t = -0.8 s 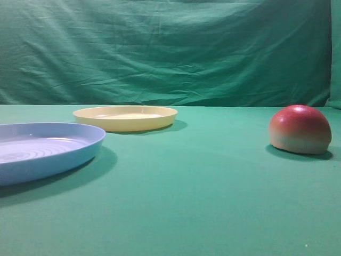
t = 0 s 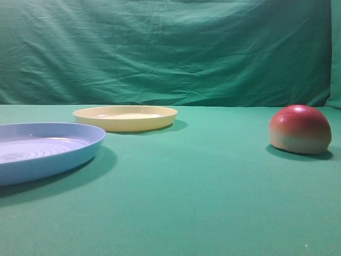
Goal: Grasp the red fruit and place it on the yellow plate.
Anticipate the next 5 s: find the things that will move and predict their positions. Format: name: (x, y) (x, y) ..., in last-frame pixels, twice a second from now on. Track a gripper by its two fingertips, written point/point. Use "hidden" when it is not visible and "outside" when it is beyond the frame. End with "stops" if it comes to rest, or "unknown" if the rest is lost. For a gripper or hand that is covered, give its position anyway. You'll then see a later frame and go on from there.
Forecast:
red fruit: (300, 130) (300, 130) (300, 130) (300, 130) (300, 130) (300, 130) (300, 130) (301, 130) (248, 77) (170, 62) (133, 87)
black robot gripper: outside outside outside outside outside outside (291, 101)/(334, 94) (278, 140)/(326, 127) (230, 93)/(267, 81) (158, 72)/(186, 63) (127, 64)/(157, 57)

